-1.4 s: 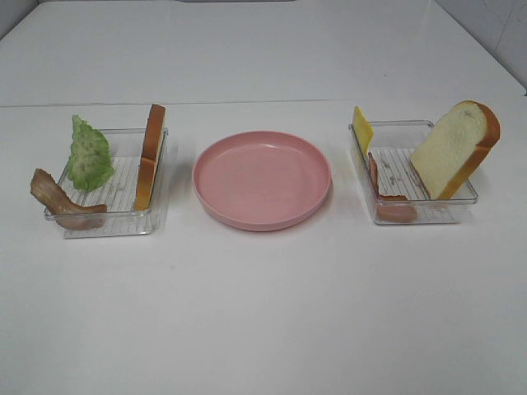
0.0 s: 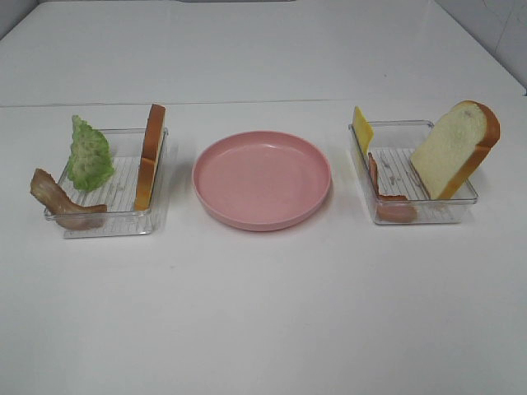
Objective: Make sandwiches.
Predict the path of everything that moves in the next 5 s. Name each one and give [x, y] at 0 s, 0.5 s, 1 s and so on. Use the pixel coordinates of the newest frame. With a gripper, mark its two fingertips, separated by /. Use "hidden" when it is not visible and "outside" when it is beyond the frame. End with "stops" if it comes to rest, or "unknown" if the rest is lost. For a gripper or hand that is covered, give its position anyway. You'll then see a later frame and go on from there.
slice of white bread: [150, 157] [150, 157] [150, 157] [150, 157] [150, 157] [150, 157] [150, 157] [150, 157] [145, 160] [140, 153] [145, 105]
left gripper: outside outside outside outside outside [86, 83]/[149, 83] [113, 123]/[174, 128] [118, 137]/[171, 144] [124, 135]/[158, 141] [128, 122]/[146, 127] [124, 72]/[145, 80]

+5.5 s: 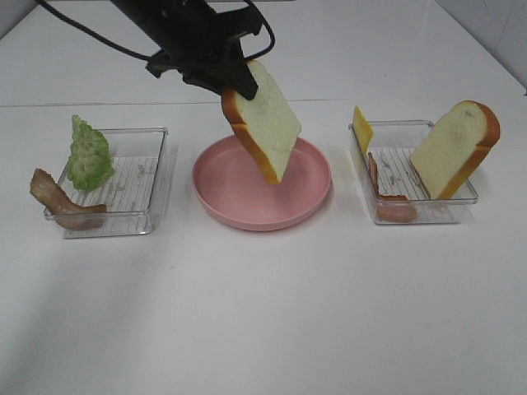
slice of white bread: [261, 122] [264, 140] [267, 159] [268, 174] [264, 181] stops
green lettuce leaf: [89, 156] [89, 156] [89, 156] [89, 156] [89, 156] [89, 156] [89, 156] [89, 156] [88, 156] [87, 148] [95, 102]
left gripper: [237, 95]/[253, 98] [233, 117]/[261, 114] [228, 139]/[269, 131] [207, 138]/[260, 130] [154, 92]/[214, 95] [61, 76]/[126, 81] [23, 91]/[87, 92] [35, 113]/[83, 112] [53, 134]/[77, 134] [67, 144]/[73, 144] [81, 101]/[87, 101]

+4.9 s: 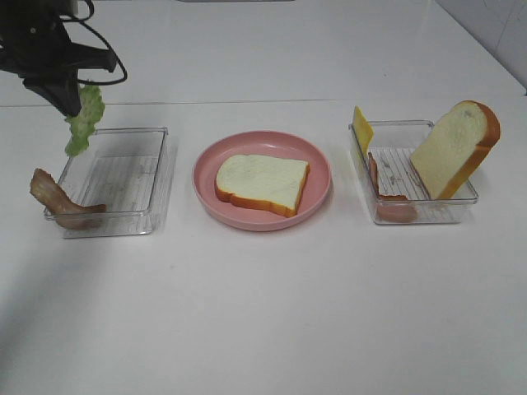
green lettuce leaf: [84, 118] [130, 63] [221, 47] [275, 110] [279, 156] [263, 174] [256, 176] [253, 175] [250, 173] stops
left gripper: [70, 115]/[76, 115] [117, 65]/[122, 63] [214, 44]/[218, 39] [268, 108]/[273, 103] [274, 154]/[280, 149] [249, 171]/[255, 168] [235, 172]/[249, 167] [227, 166]/[254, 159] [219, 161]/[259, 152] [162, 116]/[210, 117] [81, 78]/[137, 87]

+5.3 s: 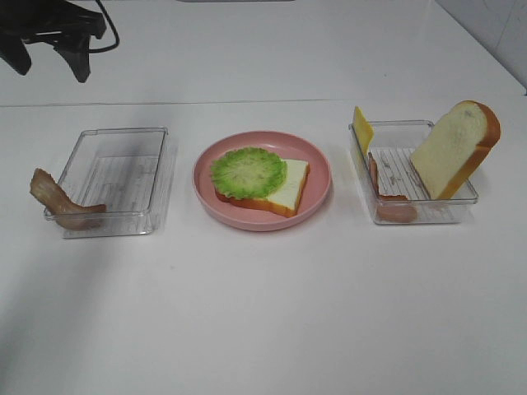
brown bacon strip: [64, 204] [64, 204] [64, 204] [64, 204] [64, 204] [68, 202] [72, 200] [77, 193] [121, 107] [219, 77] [292, 139]
left gripper: [24, 74]/[83, 81] [11, 123]/[61, 128] [1, 167]/[43, 170] [7, 175]/[48, 176] [13, 184]/[53, 183] [29, 184]/[57, 182] [45, 184]/[61, 182] [62, 179]/[67, 175] [113, 93]/[119, 88] [211, 59]/[216, 52] [292, 123]/[297, 118]

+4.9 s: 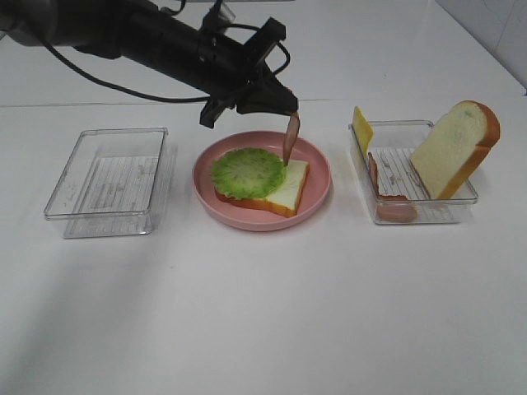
brown bacon strip: [291, 134] [295, 149] [299, 147] [310, 148] [278, 158] [263, 166] [260, 173] stops
left gripper: [292, 114]/[297, 108] [293, 142]/[298, 136] [302, 137]/[307, 131] [295, 138]/[300, 132] [256, 150]/[261, 144] [199, 130]/[219, 127] [130, 89]/[175, 91] [93, 67]/[152, 72] outside outside outside

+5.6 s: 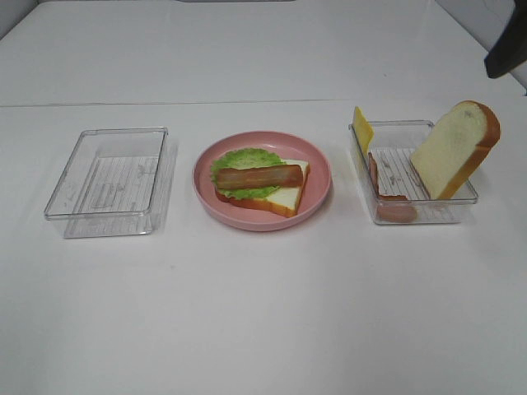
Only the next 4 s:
reddish bacon strip: [387, 195] [387, 195] [387, 195] [387, 195] [387, 195] [334, 138] [266, 93] [222, 97] [209, 115]
right gripper: [490, 77]/[525, 78] [418, 105]/[471, 105] [352, 153]/[394, 152] [352, 171]/[381, 170] [363, 175]/[369, 176] [323, 110]/[328, 115] [260, 58]/[264, 68] [224, 60]/[227, 71] [214, 79]/[217, 89]

